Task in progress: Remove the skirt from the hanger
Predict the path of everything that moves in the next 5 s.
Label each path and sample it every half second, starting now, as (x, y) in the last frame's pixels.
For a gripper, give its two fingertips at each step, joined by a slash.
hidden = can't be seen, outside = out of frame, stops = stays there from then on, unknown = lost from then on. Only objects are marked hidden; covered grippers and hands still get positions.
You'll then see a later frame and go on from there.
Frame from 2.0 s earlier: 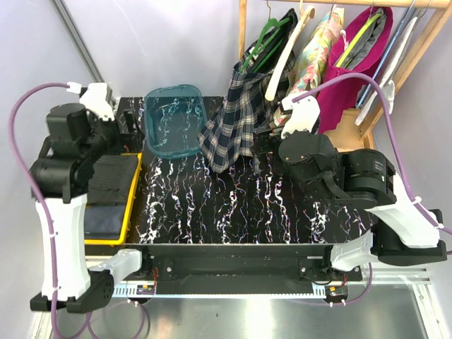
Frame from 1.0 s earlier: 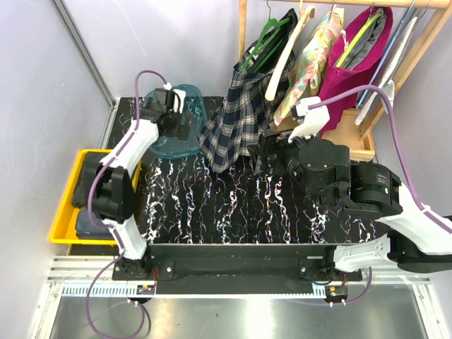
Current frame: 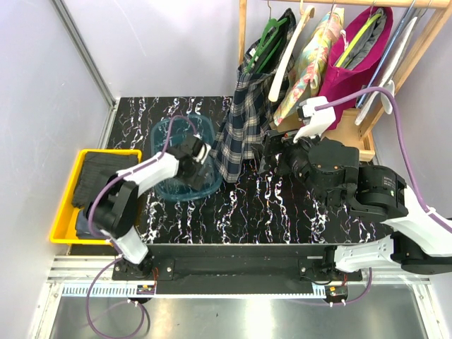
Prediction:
teal plastic tub: (186, 157) (189, 169) (193, 179) stops
navy plaid skirt: (251, 100) (253, 102) (253, 102) (253, 103) (253, 103) (254, 101) (256, 112) (252, 121) (259, 110) (258, 110) (259, 102)
cream hanger: (290, 53) (293, 53) (294, 54) hidden hidden (302, 51) hidden hidden hidden hidden (300, 52)
robot's left gripper: (178, 178)/(196, 188) (186, 192)/(204, 203) (191, 197)/(207, 212) (177, 131)/(202, 148) (162, 131)/(190, 146) (162, 134)/(189, 148) (163, 136)/(190, 149) stops
robot's right gripper: (252, 143)/(283, 136) (259, 136)/(292, 130) (276, 50)/(311, 60) (249, 38)/(276, 47) (254, 38)/(277, 50) (259, 48)/(269, 53) (264, 44)/(275, 47) (263, 18)/(268, 18) (256, 22)/(282, 21) (259, 28)/(281, 28) (270, 36)/(270, 36)

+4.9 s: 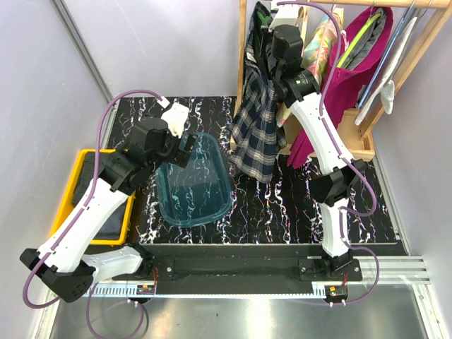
navy plaid skirt: (258, 102) (259, 94) (275, 126) (280, 156) (274, 181) (272, 189) (261, 183) (249, 174) (226, 174) (196, 170) (189, 166)
green hanger: (267, 39) (268, 30) (280, 72) (288, 106) (288, 132) (285, 139) (281, 137) (280, 139) (267, 151) (227, 159) (220, 156)
cream hanger: (300, 52) (300, 52) (300, 50) (298, 50) (295, 52) (290, 52) (290, 51) (291, 52) (295, 53) (298, 53) (299, 53)
robot's left gripper: (159, 137)/(187, 149) (159, 136)/(187, 149) (159, 136)/(186, 148) (169, 123)/(196, 137) (165, 98)/(181, 118) (182, 118)/(182, 135) (189, 129)/(189, 135) (184, 123)/(184, 124) (176, 118)/(176, 119) (177, 105)/(177, 106) (177, 98)/(178, 99)
robot's right gripper: (269, 36)/(270, 36) (273, 27)/(273, 27) (277, 48)/(277, 48) (310, 109)/(310, 109) (298, 129)/(298, 128) (287, 128)/(287, 128) (283, 126)/(283, 126) (282, 131)/(282, 131) (270, 147)/(270, 147) (222, 169)/(222, 169) (222, 161)/(222, 161)

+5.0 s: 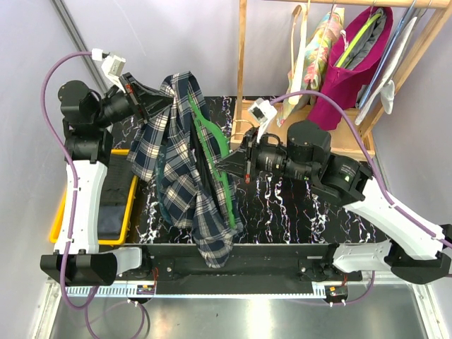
navy plaid skirt: (185, 166) (225, 168) (315, 171) (257, 196) (258, 189) (248, 185) (231, 188) (197, 171) (182, 158) (187, 165) (183, 164)
green hanger: (214, 157) (277, 151) (338, 138) (268, 146) (267, 144) (267, 137) (320, 113) (353, 108) (302, 175) (288, 217) (283, 214)
robot's left gripper: (177, 98)/(177, 99) (187, 112)/(187, 113) (184, 119)/(185, 124) (173, 101)/(183, 124) (194, 126)/(192, 140) (186, 123)/(186, 124) (185, 144)/(185, 144) (174, 99)/(174, 99) (160, 91)/(160, 92) (152, 74)/(152, 74) (171, 112)/(172, 112)
robot's right gripper: (216, 163)/(216, 162) (284, 157)/(284, 157) (341, 128)/(341, 128) (267, 138)/(268, 138) (270, 137)/(270, 137) (276, 133)/(276, 133) (337, 117)/(337, 117) (340, 102)/(340, 102) (318, 164)/(318, 164) (294, 201)/(294, 201) (278, 200)/(297, 204)

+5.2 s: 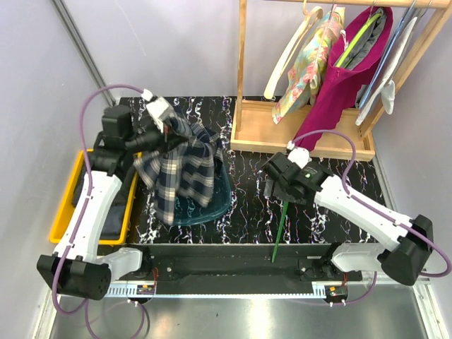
navy plaid skirt: (181, 164) (182, 178) stops
green hanger: (281, 213) (271, 209) stops
pastel floral skirt: (309, 65) (309, 65) (309, 65) (309, 65) (309, 65) (309, 65) (308, 63) (308, 59) (308, 61) (308, 72) (289, 118)
pink hanger: (322, 40) (322, 40) (322, 40) (322, 40) (322, 40) (322, 40) (321, 43) (323, 41) (328, 43) (334, 52) (317, 93)
robot's left gripper: (187, 137)/(188, 137) (195, 172)/(204, 185) (197, 118)/(212, 136) (187, 146)/(203, 164) (168, 105)/(192, 121) (169, 110)/(192, 126) (168, 112)/(191, 128) (167, 113)/(190, 128) (166, 114)/(190, 129) (165, 114)/(189, 129) (173, 107)/(195, 125)
robot's right gripper: (271, 192)/(294, 197) (311, 159)/(333, 175) (299, 102)/(327, 116) (322, 25)/(349, 48) (307, 15)/(324, 36) (311, 25)/(327, 44) (322, 39)/(323, 39) (327, 38)/(327, 38) (327, 31)/(327, 31) (335, 41)/(335, 41) (329, 107)/(329, 107)

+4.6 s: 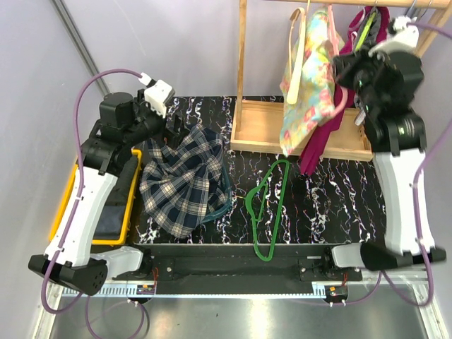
pastel floral skirt: (309, 81) (280, 133) (259, 172) (257, 169) (242, 159) (166, 139) (139, 126) (182, 138) (201, 153) (202, 160) (200, 163)
pink hanger: (335, 61) (310, 107) (291, 141) (289, 138) (293, 140) (302, 155) (297, 176) (284, 185) (276, 195) (271, 206) (270, 207)
cream hanger: (297, 53) (294, 51) (293, 50) (299, 52) (304, 52) (301, 53) (295, 53) (293, 51) (291, 48) stops
robot's left gripper: (166, 114)/(190, 130) (180, 108)/(199, 126) (195, 115)/(201, 131) (204, 121)/(194, 132) (199, 136)/(198, 137) (145, 91)/(145, 91) (134, 57)/(134, 57) (163, 87)/(163, 87) (188, 148)/(188, 149) (185, 187)/(186, 189) (183, 165)/(192, 189)
robot's right gripper: (338, 59)/(338, 59) (312, 129)/(312, 129) (317, 149)/(317, 149) (312, 146)/(312, 146) (312, 138)/(312, 138) (313, 160)/(313, 160) (304, 176)/(304, 176) (289, 179)/(289, 179) (284, 186)/(288, 188) (291, 168)/(313, 175) (335, 73)/(362, 84)

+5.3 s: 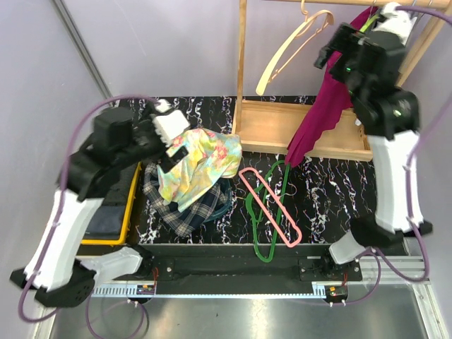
magenta pleated skirt: (342, 80) (342, 80) (342, 80) (343, 80) (342, 80) (338, 82) (337, 100) (312, 171) (289, 172) (265, 177) (265, 172)
lime-yellow hanger: (357, 40) (357, 40) (358, 40) (358, 39) (355, 37) (352, 42) (349, 58) (324, 128) (293, 142) (290, 150) (287, 150)
cream hanger: (292, 49) (288, 49) (291, 50) (292, 51) (289, 52) (293, 52) (294, 52) (292, 52) (289, 45) (294, 52) (305, 52)
robot's left gripper: (166, 123)/(186, 151) (159, 133)/(180, 160) (160, 132)/(182, 158) (159, 131)/(182, 157) (158, 133)/(181, 159) (161, 137)/(183, 162) (163, 137)/(185, 163) (174, 116)/(195, 144) (184, 121)/(201, 152) (186, 124)/(201, 153) (158, 136)/(178, 171)
robot's right gripper: (324, 50)/(353, 64) (340, 35)/(368, 51) (348, 35)/(371, 50) (353, 43)/(354, 44) (349, 37)/(351, 38) (346, 44)/(347, 45) (343, 48)/(344, 49) (319, 133)/(320, 134) (297, 152)/(297, 151) (298, 163)/(298, 162) (293, 162)/(293, 161)

